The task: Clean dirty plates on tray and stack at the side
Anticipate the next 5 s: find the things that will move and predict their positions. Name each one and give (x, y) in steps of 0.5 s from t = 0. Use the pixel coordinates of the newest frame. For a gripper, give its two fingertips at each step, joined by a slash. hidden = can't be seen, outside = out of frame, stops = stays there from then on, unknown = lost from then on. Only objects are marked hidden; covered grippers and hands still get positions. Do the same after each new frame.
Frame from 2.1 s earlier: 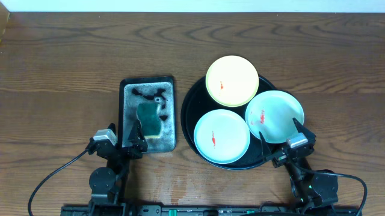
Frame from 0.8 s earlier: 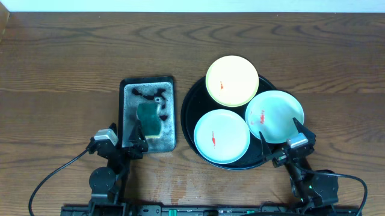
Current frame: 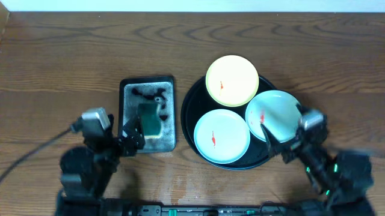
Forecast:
green and yellow sponge: (149, 120) (149, 120) (149, 120) (148, 119) (147, 118) (150, 118) (168, 118) (187, 117) (218, 124) (216, 127) (204, 125)
light green plate: (222, 136) (222, 136) (222, 136) (222, 136) (222, 136) (222, 136) (222, 136) (220, 134) (218, 130) stops
robot's left gripper: (113, 116)/(139, 114) (124, 117)/(149, 109) (141, 122)/(158, 118) (152, 120)/(153, 120) (148, 116)/(150, 115) (147, 115)/(149, 114) (166, 117)/(168, 117) (185, 112)/(187, 112) (219, 125)/(220, 124) (212, 131)/(213, 130) (194, 125)/(195, 125)
robot's right gripper: (262, 122)/(295, 104) (247, 94)/(275, 81) (241, 96)/(266, 86) (241, 99)/(267, 90) (246, 102)/(267, 96) (249, 140)/(259, 140) (246, 134)/(251, 134) (244, 127)/(244, 127) stops

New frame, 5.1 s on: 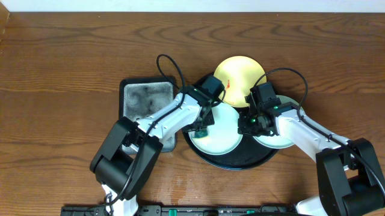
green and yellow sponge: (202, 125) (211, 121) (205, 127) (189, 124) (154, 114) (145, 125) (144, 130) stops
light green plate: (216, 128) (218, 125) (218, 126) (218, 125) (221, 121) (221, 104) (185, 94) (152, 96) (146, 91) (146, 87) (147, 86)
yellow plate: (240, 82) (248, 81) (246, 81) stops
robot's left gripper: (197, 124)/(198, 124) (221, 123)/(223, 122) (198, 130)/(200, 130) (185, 125)/(186, 125) (145, 105)/(147, 104) (136, 125)/(154, 118) (130, 118)/(151, 111) (122, 133)/(146, 129) stops
robot's right gripper: (242, 128)/(242, 128) (245, 127)/(245, 127) (244, 127)/(244, 127) (244, 128)/(244, 128) (249, 119)/(249, 119) (251, 98)/(251, 98) (214, 78)/(214, 78) (172, 76)/(172, 76) (170, 73)/(170, 73) (170, 69)/(170, 69) (169, 68)/(169, 68)

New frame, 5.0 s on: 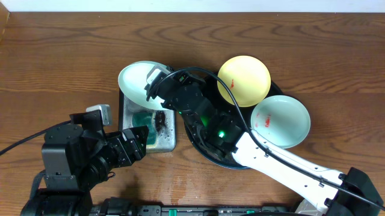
light green plate: (147, 86) (153, 83) (186, 77) (219, 71) (253, 65) (291, 82) (330, 99) stops
light green plate: (280, 122) (280, 122) (280, 122) (280, 122) (280, 122) (280, 122) (280, 122) (280, 122) (282, 117) (283, 116) (236, 126)
yellow plate: (244, 81) (244, 81) (244, 81) (244, 81) (244, 81) (244, 81) (244, 81) (244, 81) (243, 81) (237, 78) (236, 78)
robot's right gripper: (169, 68)/(169, 68) (175, 67)/(175, 67) (170, 72)/(170, 72) (184, 80)/(184, 80) (289, 68)/(289, 68) (379, 112)/(379, 112) (363, 112)/(371, 124) (315, 98)/(328, 105) (311, 123)/(315, 125) (311, 125)/(311, 125) (259, 118)/(259, 118)

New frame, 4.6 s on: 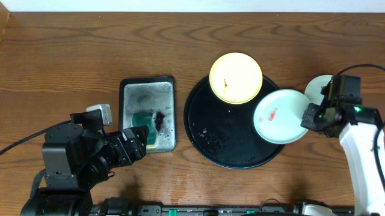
green and yellow sponge: (144, 130) (144, 130) (144, 130) (144, 130) (144, 130) (145, 130) (149, 129) (164, 125) (179, 121) (215, 126) (220, 133)
light green plate: (283, 116) (224, 129) (225, 130) stops
robot's left gripper: (122, 133)/(146, 128) (122, 133)/(146, 128) (121, 130)/(146, 125) (121, 131)/(145, 124) (126, 135)/(148, 127) (133, 133)/(149, 128) (145, 127)/(147, 126) (142, 125)/(144, 125) (154, 120)/(156, 120) (217, 120)/(219, 120) (220, 132)/(221, 131)
robot's right gripper: (311, 121)/(311, 121) (253, 126)/(253, 126) (251, 120)/(260, 119) (246, 131)/(253, 130) (249, 130)/(249, 130) stops

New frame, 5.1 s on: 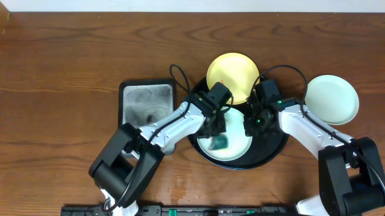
green and yellow sponge: (218, 134) (208, 133) (208, 133) (208, 133) (203, 131) (177, 122) (155, 126) (138, 129) stops
light green plate: (224, 133) (221, 133) (222, 132) (224, 131) (225, 131) (225, 130) (227, 127) (227, 117) (183, 84) (145, 83) (147, 79)
robot's left gripper: (211, 133)/(213, 132) (197, 129)/(199, 129) (225, 124)/(226, 123) (229, 131)/(231, 130) (197, 128)/(199, 127) (163, 115)/(165, 114) (131, 126)/(137, 123) (124, 125)/(144, 116) (112, 134)/(136, 124) stops
robot's right gripper: (250, 130)/(250, 130) (247, 131)/(247, 131) (252, 129)/(252, 129) (253, 129)/(253, 129) (251, 130)/(251, 130) (251, 130)/(251, 130) (252, 128)/(252, 128) (252, 107)/(252, 107) (204, 68)/(204, 68) (167, 66)/(167, 66) (169, 61)/(169, 61)

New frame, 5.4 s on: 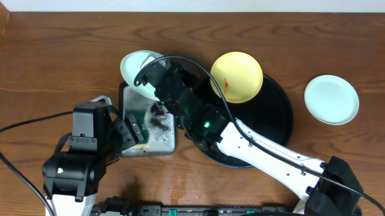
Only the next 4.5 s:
light green plate: (149, 76) (147, 76) (145, 76) (145, 75) (149, 74) (161, 80) (173, 87) (244, 74) (319, 81) (336, 96)
robot's right gripper: (170, 60)/(170, 60) (169, 59)/(169, 59) (163, 59)/(163, 59) (162, 59)/(162, 59) (164, 60)/(164, 60) (162, 61)/(162, 61) (183, 75)/(183, 75) (279, 63)/(279, 63) (366, 96)/(366, 96) (363, 92)/(374, 104)

